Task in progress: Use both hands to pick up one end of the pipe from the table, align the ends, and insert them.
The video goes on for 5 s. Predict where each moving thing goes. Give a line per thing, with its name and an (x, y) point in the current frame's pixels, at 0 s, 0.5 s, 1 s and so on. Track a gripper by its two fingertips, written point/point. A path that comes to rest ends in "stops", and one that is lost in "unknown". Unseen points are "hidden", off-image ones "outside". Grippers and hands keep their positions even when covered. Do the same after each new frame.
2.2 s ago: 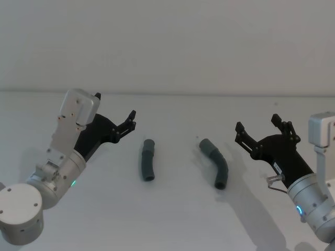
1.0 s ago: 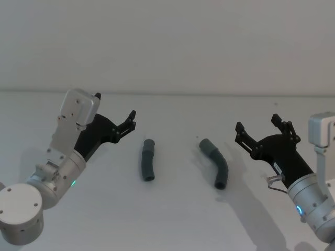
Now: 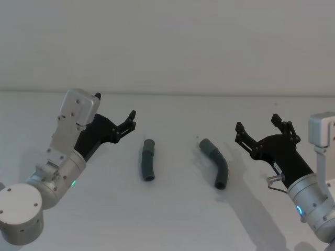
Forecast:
robot's left gripper: (101, 95)/(133, 113) (101, 95)/(133, 113) (102, 95)/(134, 113) (105, 105)/(134, 120) (108, 117)/(136, 131) (115, 125)/(141, 141) (122, 133)/(147, 149) (129, 134)/(154, 151) (138, 133)/(162, 151) (141, 134)/(165, 152) (140, 136)/(164, 154)
robot's right gripper: (239, 123)/(274, 114) (239, 123)/(274, 114) (236, 124)/(272, 114) (222, 130)/(257, 119) (216, 142)/(251, 130) (212, 150)/(245, 138) (206, 156)/(238, 144) (204, 158)/(236, 146) (203, 157)/(234, 146) (203, 160)/(234, 149) (205, 163)/(236, 153)

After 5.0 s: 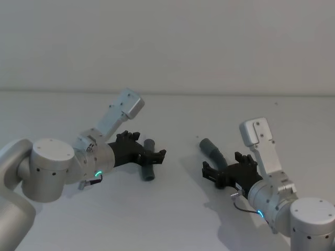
gray corrugated pipe with translucent connector: (148, 158) (148, 158) (148, 158) (148, 158) (147, 159) (146, 159) (144, 159) (142, 159) (145, 149) (147, 129) (152, 118)
curved gray corrugated pipe with socket: (217, 162) (217, 162) (217, 162) (217, 162) (218, 162) (219, 161) (219, 161) (218, 162) (221, 152) (227, 129) (237, 117)
robot's left gripper: (140, 136)/(164, 154) (138, 136)/(162, 154) (138, 140)/(162, 158) (138, 144)/(162, 162) (138, 144)/(162, 162) (142, 147)/(157, 158) (145, 149)/(154, 156) (145, 149)/(154, 156) (148, 140)/(156, 146) (152, 119)/(159, 128) (158, 109)/(163, 120)
robot's right gripper: (205, 163)/(236, 153) (207, 167)/(237, 157) (207, 168)/(237, 159) (207, 166)/(238, 157) (209, 167)/(238, 158) (215, 165)/(231, 160) (221, 163)/(227, 162) (222, 163)/(226, 162) (224, 155)/(228, 154) (231, 132)/(235, 130) (240, 117)/(245, 115)

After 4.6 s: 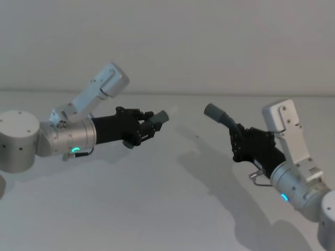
gray corrugated pipe with translucent connector: (148, 126) (153, 116) (158, 113) stops
curved gray corrugated pipe with socket: (229, 125) (239, 115) (247, 119) (257, 117) (263, 124) (253, 129) (241, 124) (233, 122) (228, 120) stops
robot's left gripper: (153, 116)/(160, 125) (159, 108)/(163, 119) (165, 106)/(166, 119) stops
robot's right gripper: (232, 127)/(237, 125) (243, 117)/(247, 114) (250, 122)/(254, 119) (260, 121)/(263, 117) (269, 128)/(273, 124) (259, 135)/(262, 131) (248, 129)/(251, 125) (239, 131)/(242, 126) (234, 121)/(237, 117) stops

